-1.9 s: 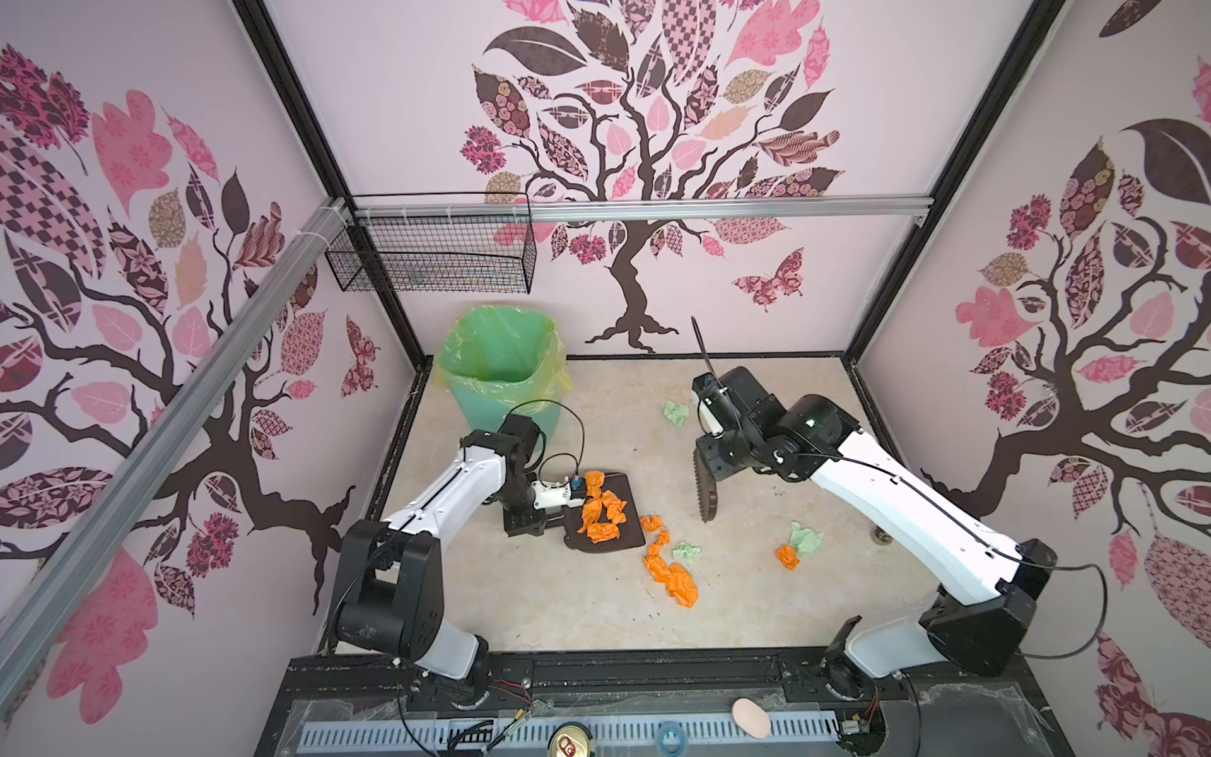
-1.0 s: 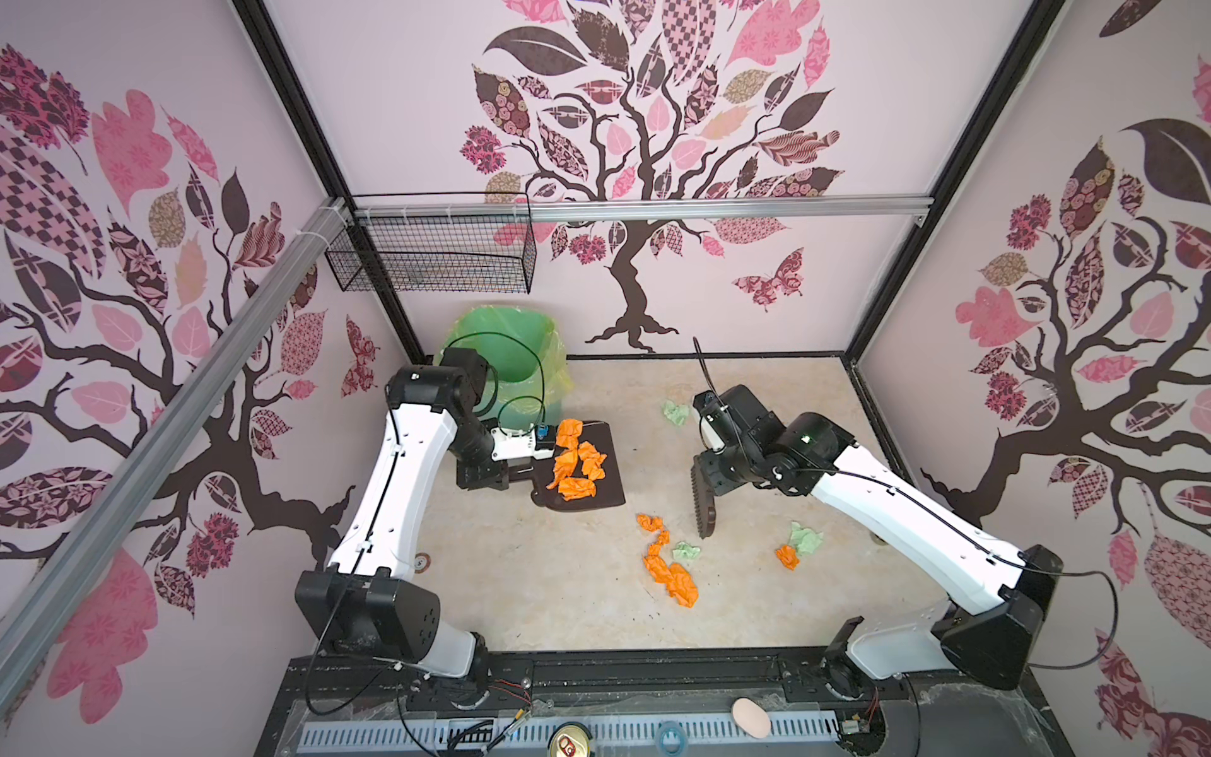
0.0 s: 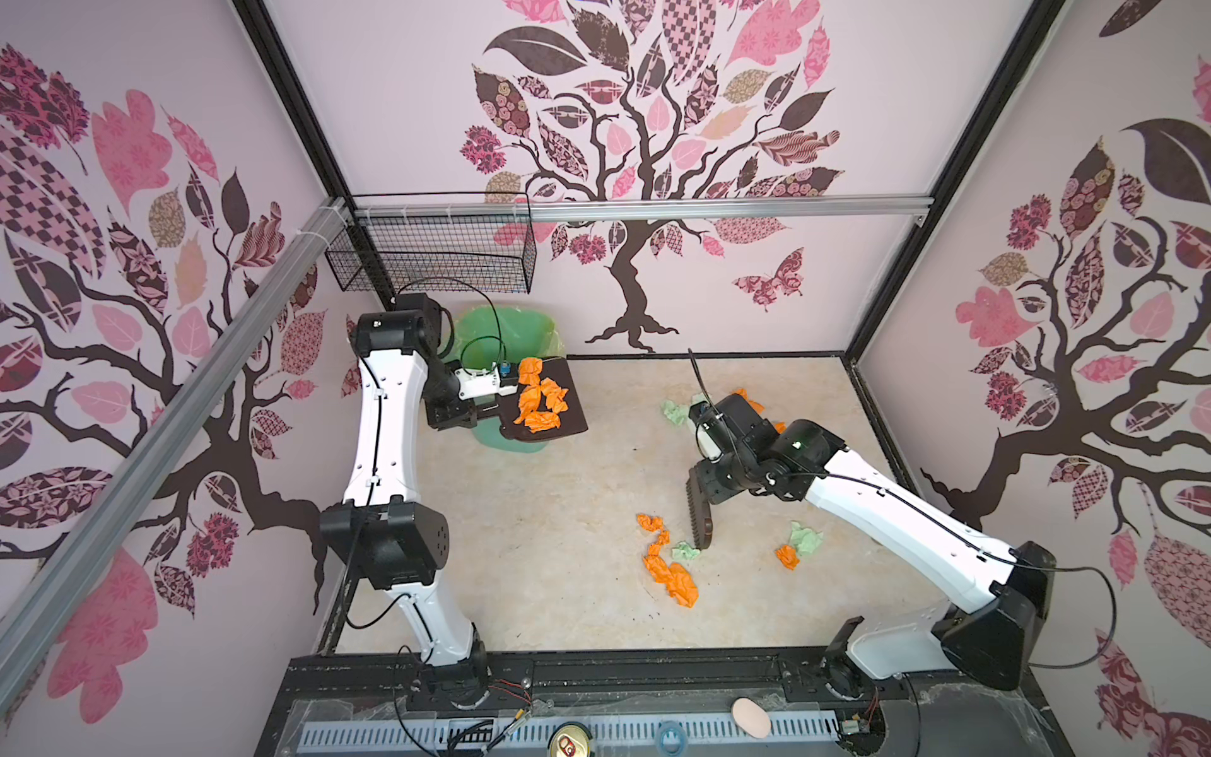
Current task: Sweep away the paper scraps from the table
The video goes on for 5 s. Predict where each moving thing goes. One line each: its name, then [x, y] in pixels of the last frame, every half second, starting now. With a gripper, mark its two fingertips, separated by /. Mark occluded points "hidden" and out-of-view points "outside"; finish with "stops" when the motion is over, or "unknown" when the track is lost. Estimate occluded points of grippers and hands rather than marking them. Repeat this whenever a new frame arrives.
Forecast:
dark brown dustpan: [532, 399] [517, 377] [501, 360] [491, 342] [486, 340] [482, 337] [473, 335] [481, 343] [512, 411] [530, 466] [542, 514]
dark brown hand brush: [700, 507] [694, 515] [679, 515] [675, 515] [675, 515] [675, 517] [674, 517] [675, 515] [688, 496] [689, 453] [683, 397]
orange paper scrap: [530, 371] [513, 346] [498, 331] [486, 314] [486, 316] [501, 318] hidden hidden hidden hidden hidden
clump of orange paper scraps: [541, 405] [528, 382] [513, 367] [502, 353] [497, 351] [503, 354] hidden hidden hidden hidden hidden
robot's left gripper: [467, 410]/[469, 423] [450, 388]/[454, 402] [437, 374]/[441, 387] [422, 357]/[428, 370] [413, 354]/[419, 366] [421, 331]/[424, 345] [407, 322]/[409, 337] [405, 348]/[411, 362] [431, 390]/[437, 407] [473, 523]/[477, 538] [487, 546]/[490, 559]
robot's right gripper: [702, 479]/[714, 472] [695, 480]/[707, 473] [683, 475]/[695, 470] [679, 475]/[691, 469] [681, 477]/[693, 471] [683, 480]/[695, 474] [682, 479]/[694, 474] [683, 480]/[695, 475] [693, 474]/[705, 469] [710, 390]/[725, 387] [716, 341]/[725, 348]

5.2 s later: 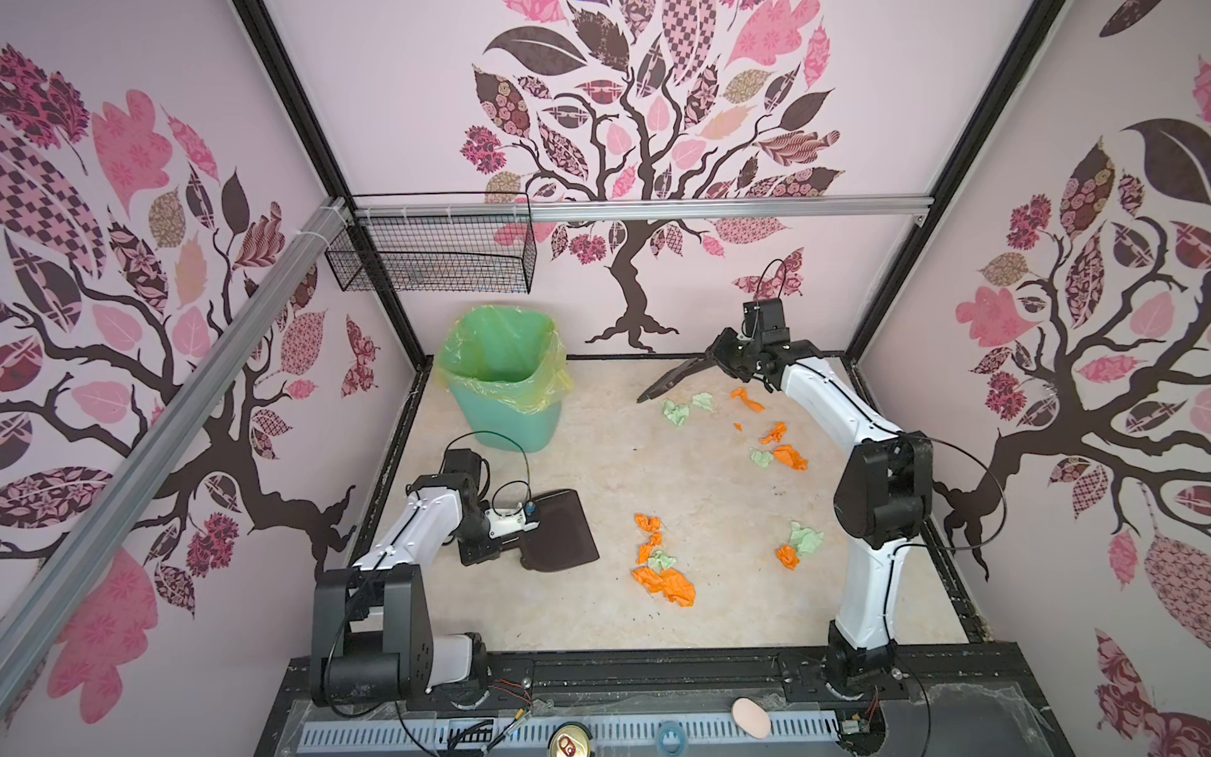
dark brown hand brush: [681, 375] [699, 418] [721, 432] [746, 385] [752, 359] [726, 381] [703, 422] [677, 484] [690, 486] [709, 481] [718, 485]
green paper scrap: [675, 411] [693, 437] [716, 469] [717, 471] [717, 471] [717, 471] [717, 471] hidden hidden [721, 513] [721, 513]
small green paper scrap: [704, 401] [704, 401] [706, 401] hidden [706, 401] [706, 401] [706, 401] hidden hidden [668, 490] [668, 490]
long orange paper scrap: [745, 399] hidden [745, 399] [745, 399] [745, 399] hidden hidden hidden hidden [698, 500] [698, 500]
robot's left gripper: [492, 543]/[494, 556] [499, 544]/[502, 556] [500, 544]/[503, 556] [496, 526]/[502, 554] [497, 506]/[505, 535] [498, 511]/[506, 539] [499, 514]/[507, 541] [497, 518]/[505, 546] [489, 529]/[496, 559] [491, 564]/[493, 583] [494, 546]/[496, 566]
robot's right gripper: [705, 349]/[714, 356] [723, 397]/[733, 402] [755, 428]/[766, 434] [765, 358]/[779, 359] [748, 335]/[758, 327] [723, 347]/[730, 337] [706, 399]/[708, 387] [668, 470]/[668, 456] [677, 442]/[681, 428] [704, 452]/[715, 440] [713, 454]/[725, 444]

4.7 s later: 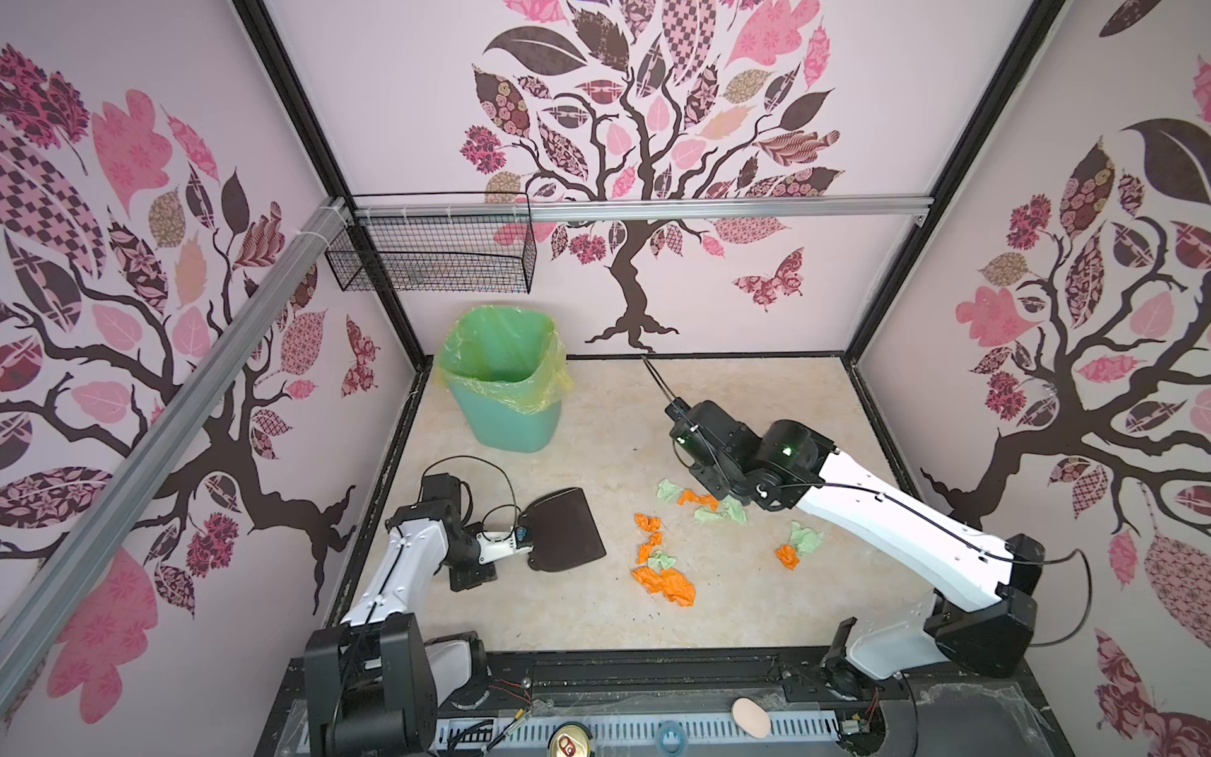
dark brown dustpan: [552, 532] [552, 532] [552, 531] [552, 528] [552, 531] [552, 537] [552, 537] [552, 537] [554, 549] [552, 564] [564, 562]
dark brown hand brush: [717, 483] [719, 487] [717, 489] [716, 492] [715, 495] [715, 499] [715, 500] [715, 503] [726, 488] [744, 469] [745, 490]
robot's left gripper: [490, 560]/[493, 579] [494, 542]/[497, 562] [498, 539]/[501, 556] [501, 530]/[503, 543] [499, 540]/[501, 554] [498, 536]/[501, 569] [501, 530]/[503, 560] [503, 539]/[505, 557] [502, 552]/[504, 566] [499, 568]/[500, 582] [512, 559]/[512, 574]

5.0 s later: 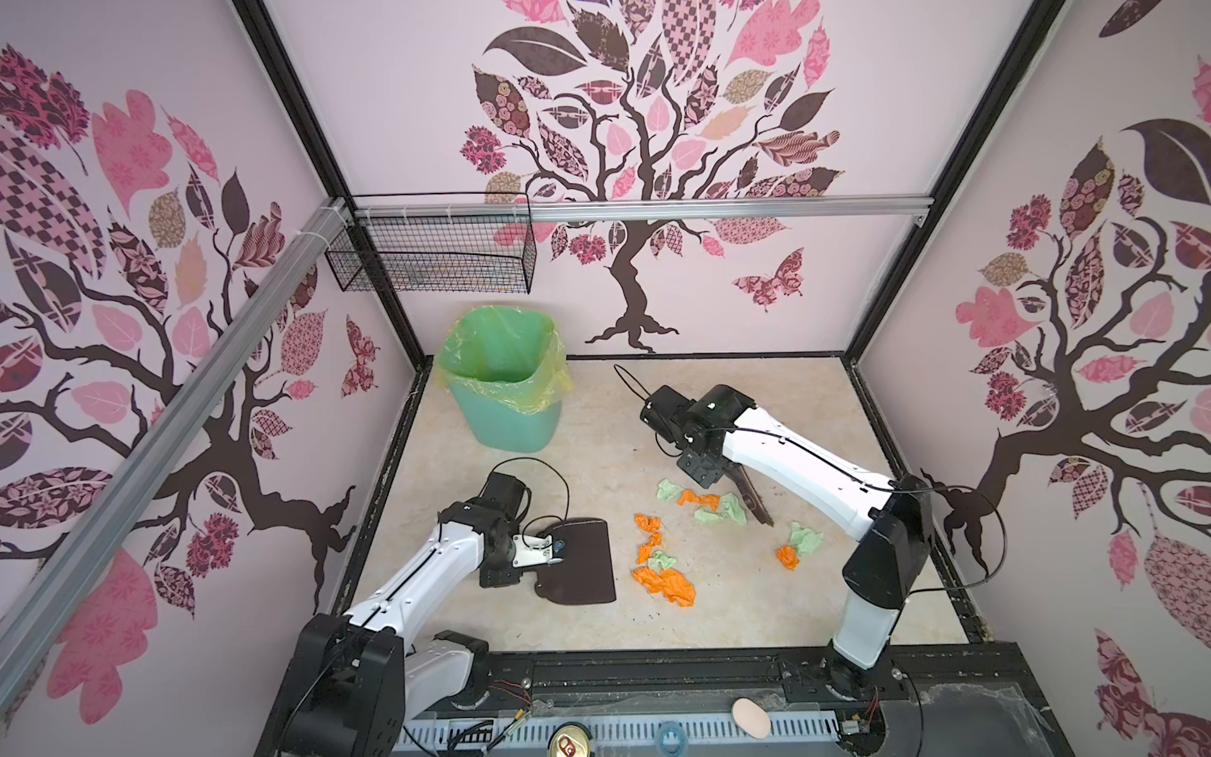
dark brown dustpan: [564, 562] [573, 555] [579, 551] [581, 547] [581, 553] [583, 556] [585, 558] [586, 558] [585, 553] [582, 543] [582, 535]
dark brown hand brush: [745, 490] [708, 515] [645, 522] [681, 521] [705, 569] [687, 579] [668, 573] [630, 565] [658, 533] [695, 486] [676, 471]
large orange paper scrap: [666, 585] [666, 585] [666, 585] [666, 585] [666, 585] [657, 583] [640, 579] [603, 572] [589, 565] [590, 556] [590, 546]
orange paper scrap: [649, 534] [649, 534] [628, 539] [630, 541] [630, 541] [630, 541] [624, 543] [591, 530] [572, 519] [568, 510] [569, 501]
green paper scrap: [660, 560] [660, 560] [660, 562] [660, 562] [660, 562] [660, 560] [645, 555] [611, 546] [594, 536] [590, 523] [589, 515]
green paper scrap: [721, 513] [687, 522] [640, 541] [645, 539] [645, 539] [645, 539] [641, 543] [613, 534] [605, 521] [607, 510] [607, 504]
long orange paper scrap: [698, 500] [672, 503] [626, 513] [635, 513] [636, 513] [636, 513] hidden [645, 509] stops
robot's left gripper: [512, 559]/[512, 574] [522, 554]/[523, 569] [527, 553]/[528, 567] [530, 548]/[531, 562] [529, 552]/[530, 567] [533, 554]/[533, 568] [534, 556]/[534, 571] [536, 557]/[536, 572] [534, 553]/[535, 567] [528, 553]/[530, 567] [532, 536]/[534, 550]
robot's right gripper: [713, 464]/[722, 453] [676, 484]/[686, 473] [622, 488]/[632, 476] [652, 481]/[664, 470] [705, 532]/[720, 526] [675, 535]/[690, 531] [641, 524]/[656, 519] [604, 520]/[619, 514] [627, 509]/[642, 503] [688, 443]/[701, 434] [651, 439]/[660, 429]

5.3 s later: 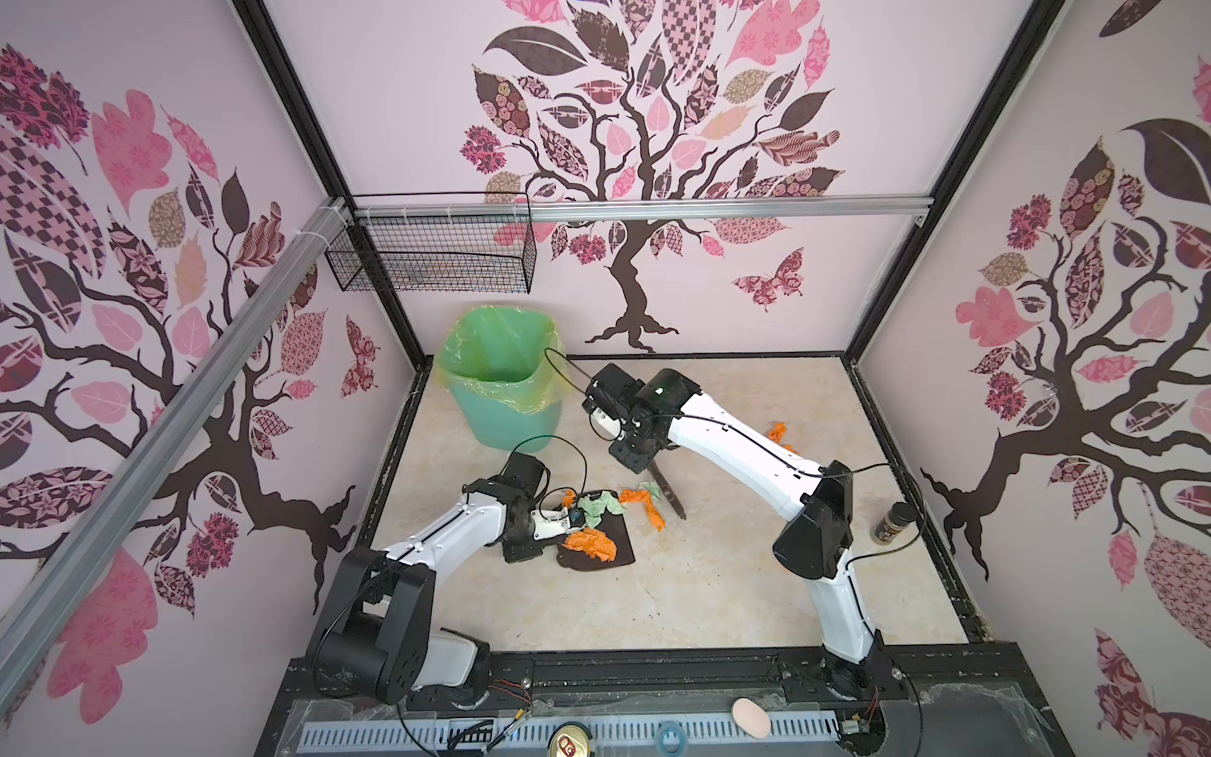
dark brown dustpan: [583, 532] [585, 532] [585, 528] [585, 527] [572, 523] [558, 490] [548, 445] [528, 399] [513, 380] [497, 357] [485, 349]
dark brown hand brush: [664, 486] [623, 502] [636, 492] [698, 502] [707, 520] [705, 522] [701, 527] [698, 531] [697, 536] stops
large orange paper scrap: [590, 543] [592, 543] [594, 541] [594, 540] [580, 536] [566, 502] [555, 457] [537, 410] [520, 392] [504, 369] [491, 358]
orange paper scrap: [570, 498] [570, 498] [571, 496] [570, 493] [559, 484] [547, 451] [529, 412] [505, 363] [488, 348] [469, 330] [460, 324]
green paper scrap: [590, 513] [592, 513] [594, 509] [593, 507] [582, 503] [569, 471] [556, 426] [533, 381] [517, 365] [501, 344] [489, 334]
green paper scrap: [607, 503] [602, 507] [605, 503] [606, 501] [596, 495] [584, 462] [571, 417] [550, 374] [534, 357] [516, 335] [504, 326]
small green paper scrap: [651, 490] [609, 505] [611, 502] [611, 499] [602, 493] [590, 460] [577, 415] [556, 372] [539, 355] [522, 333] [510, 324]
long orange paper scrap: [641, 505] [632, 545] [638, 551] [648, 552] [655, 566] stops
robot's left gripper: [532, 536]/[534, 550] [533, 537]/[535, 550] [536, 534]/[538, 548] [533, 539]/[535, 553] [516, 534]/[517, 550] [492, 488]/[493, 504] [484, 453]/[486, 468] [462, 406]/[466, 421] [448, 397]/[452, 410] [431, 370]/[436, 382] [418, 358]/[424, 371]
robot's right gripper: [632, 456]/[640, 445] [599, 463]/[609, 453] [617, 449]/[629, 440] [694, 458]/[708, 451] [694, 478]/[707, 471] [697, 481]/[711, 474] [693, 487]/[707, 480] [692, 494]/[705, 487] [692, 500]/[704, 493] [685, 498]/[697, 491] [678, 495]/[691, 488]

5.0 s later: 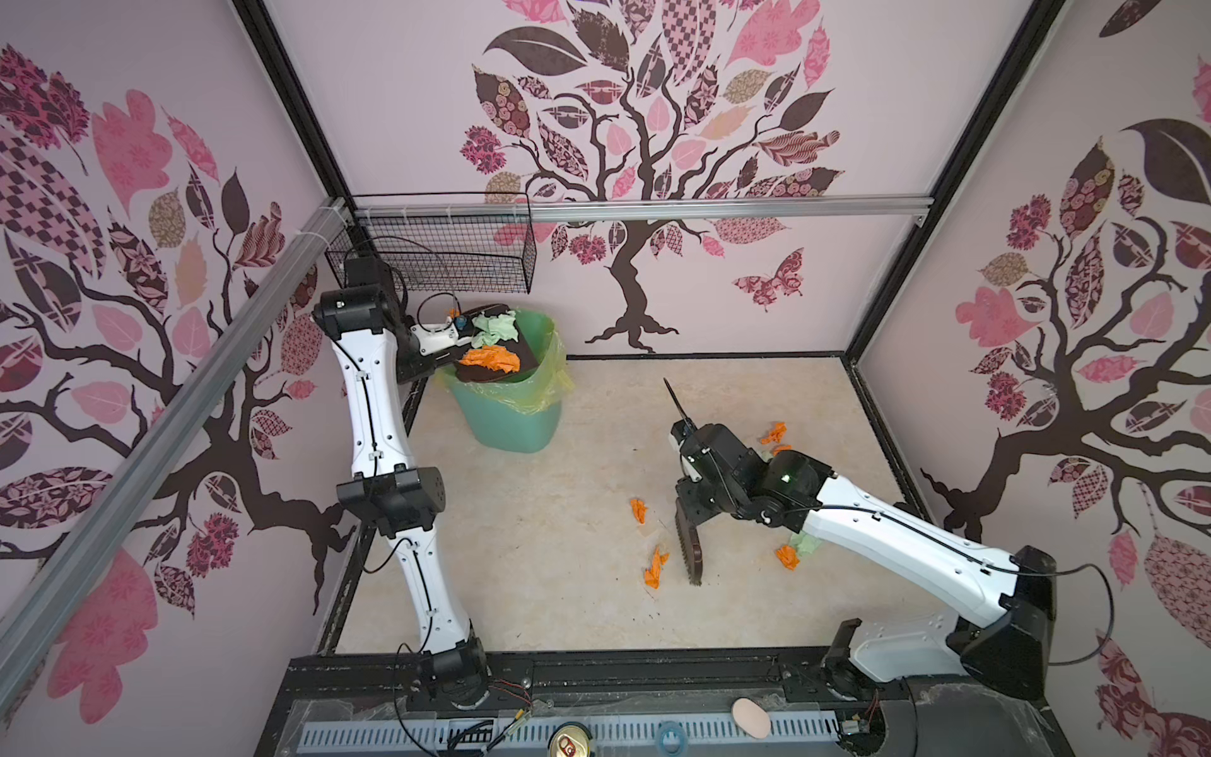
dark brown dustpan: [484, 348] [482, 348] [477, 341] [473, 333] [480, 334] [476, 333] [475, 338] [477, 354] [485, 360] [496, 348] [507, 327]
orange paper scrap: [460, 324] [464, 316] [464, 305] [458, 293] [464, 291] [462, 289] [458, 295] [456, 307] hidden hidden hidden
robot's left gripper: [417, 359]/[423, 371] [415, 351]/[417, 365] [413, 331]/[414, 345] [406, 312]/[406, 327] [418, 307]/[416, 322] [415, 301]/[413, 316] [417, 306]/[415, 320] [414, 323]/[411, 336] [428, 320]/[426, 324] [433, 314]/[432, 318] [451, 289]/[449, 293]

